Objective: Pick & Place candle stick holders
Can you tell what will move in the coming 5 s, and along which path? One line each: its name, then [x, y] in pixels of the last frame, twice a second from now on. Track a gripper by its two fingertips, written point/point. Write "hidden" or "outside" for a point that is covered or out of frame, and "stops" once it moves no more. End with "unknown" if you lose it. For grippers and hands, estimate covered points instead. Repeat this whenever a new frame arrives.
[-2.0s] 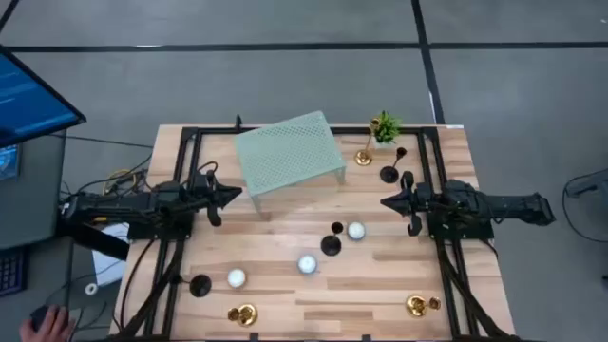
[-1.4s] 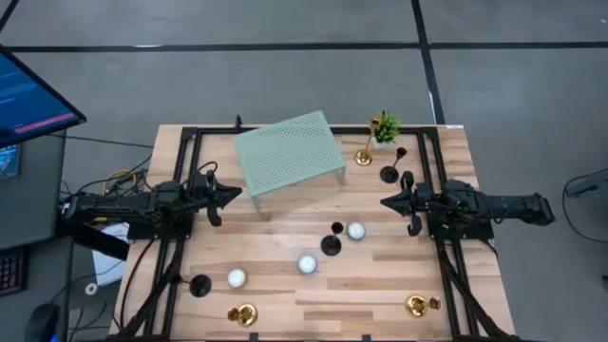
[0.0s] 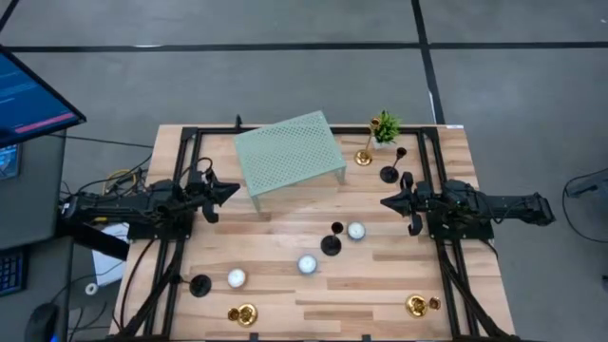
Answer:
robot's left gripper: [240, 184]/[240, 185] [229, 176]/[229, 177] [215, 159]/[214, 160] [276, 183]/[275, 185] [304, 203]/[300, 218] [316, 210]/[313, 226] [313, 205]/[312, 222] [316, 214]/[315, 230] [326, 220]/[324, 236] [334, 225]/[332, 241] [340, 224]/[339, 240]
robot's right gripper: [380, 202]/[380, 202] [383, 199]/[383, 199] [398, 186]/[398, 186] [401, 181]/[401, 181] [399, 180]/[399, 180] [399, 181]/[399, 181] [399, 181]/[399, 181] [397, 182]/[397, 182] stops

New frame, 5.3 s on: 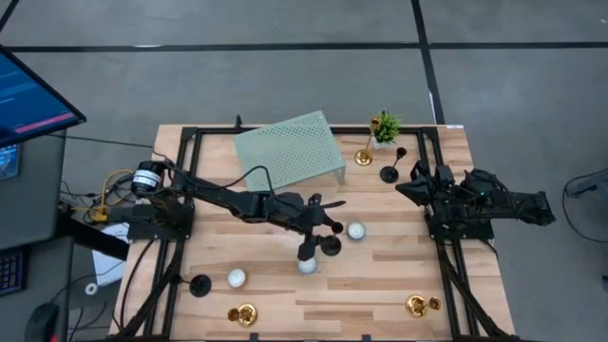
black candlestick holder: [333, 240] [333, 240] [333, 238] [333, 233] [295, 156] [240, 116] [242, 119] [244, 123] stops
robot's left gripper: [341, 227]/[339, 242] [343, 227]/[342, 242] [343, 231]/[343, 236] [343, 223]/[343, 225] [286, 138]/[287, 140] [234, 97]/[236, 98] [247, 105]/[248, 106] stops

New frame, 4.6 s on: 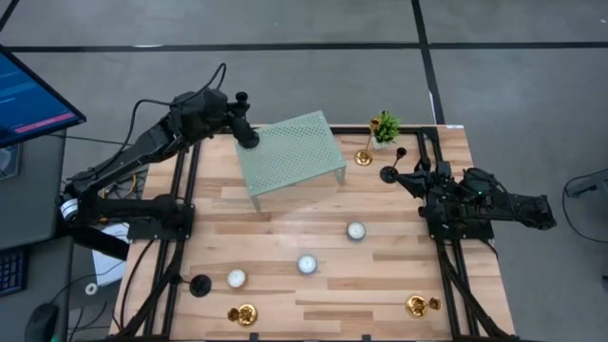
robot's left gripper: [245, 101]/[246, 102] [245, 101]/[246, 102] [232, 103]/[234, 104] [240, 105]/[241, 105] [240, 106]/[246, 110] [225, 108]/[238, 118] [211, 107]/[222, 116] stops
robot's right gripper: [395, 176]/[395, 176] [395, 176]/[395, 176] [395, 176]/[395, 176] [395, 176]/[395, 176] [395, 176]/[395, 176] [407, 168]/[407, 162] [403, 131]/[414, 124] [399, 155]/[414, 150] [395, 176]/[410, 172] [388, 183]/[402, 180] [387, 179]/[400, 175]

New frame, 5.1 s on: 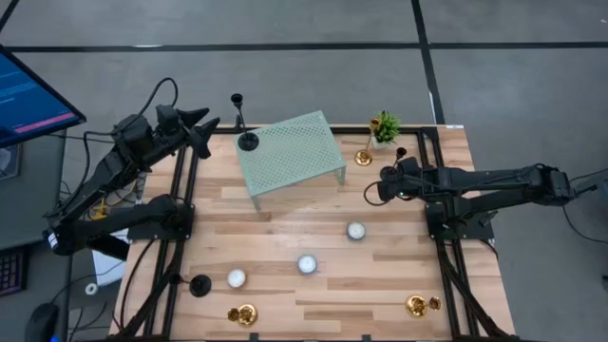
robot's right gripper: [387, 179]/[400, 174] [382, 176]/[396, 171] [379, 168]/[392, 163] [382, 171]/[383, 170] [384, 172]/[384, 172] [380, 185]/[383, 183] [376, 185]/[389, 178] [381, 171]/[395, 165] [381, 167]/[396, 161] [381, 170]/[396, 164] [385, 164]/[401, 159]

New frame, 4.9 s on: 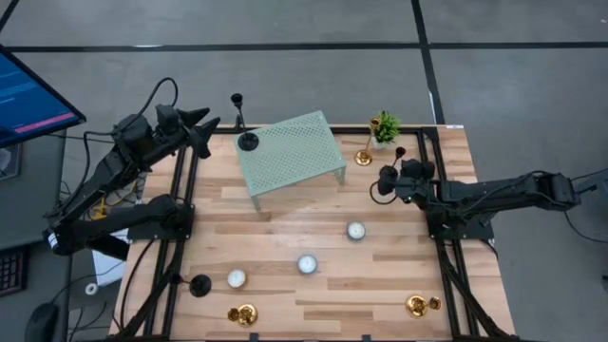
black candlestick holder: [391, 167] [390, 167] [388, 166] [373, 155] [340, 131] [308, 121] [277, 119] [277, 116] [276, 123] stops
robot's right gripper: [385, 165]/[401, 160] [386, 161]/[396, 157] [389, 160]/[390, 160] [393, 149]/[393, 149] [354, 122]/[354, 122] [292, 107]/[292, 107] [273, 112]/[273, 112] [273, 111]/[273, 111] [272, 117]/[272, 117] stops

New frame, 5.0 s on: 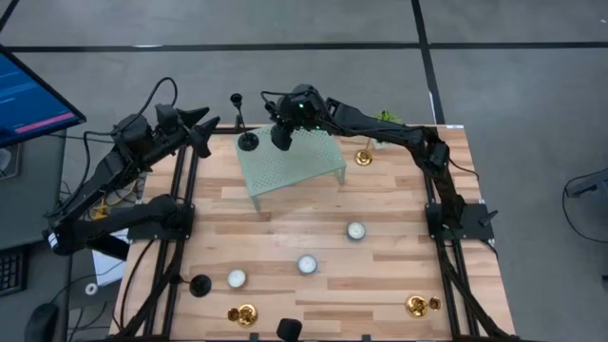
robot's left gripper: [210, 108]/[220, 118] [210, 108]/[220, 118] [210, 108]/[220, 118] [210, 108]/[220, 118] [211, 109]/[221, 119] [232, 162]/[233, 171] [238, 224]/[235, 232] [224, 244]/[232, 247] [201, 261]/[211, 263] [186, 272]/[196, 276] [181, 277]/[191, 282]
robot's right gripper: [271, 118]/[271, 118] [268, 118]/[271, 114] [266, 123]/[272, 111] [272, 125]/[278, 112] [301, 131]/[307, 118] [343, 150]/[348, 135] [354, 163]/[358, 147] [353, 169]/[357, 153] [355, 177]/[357, 160] stops

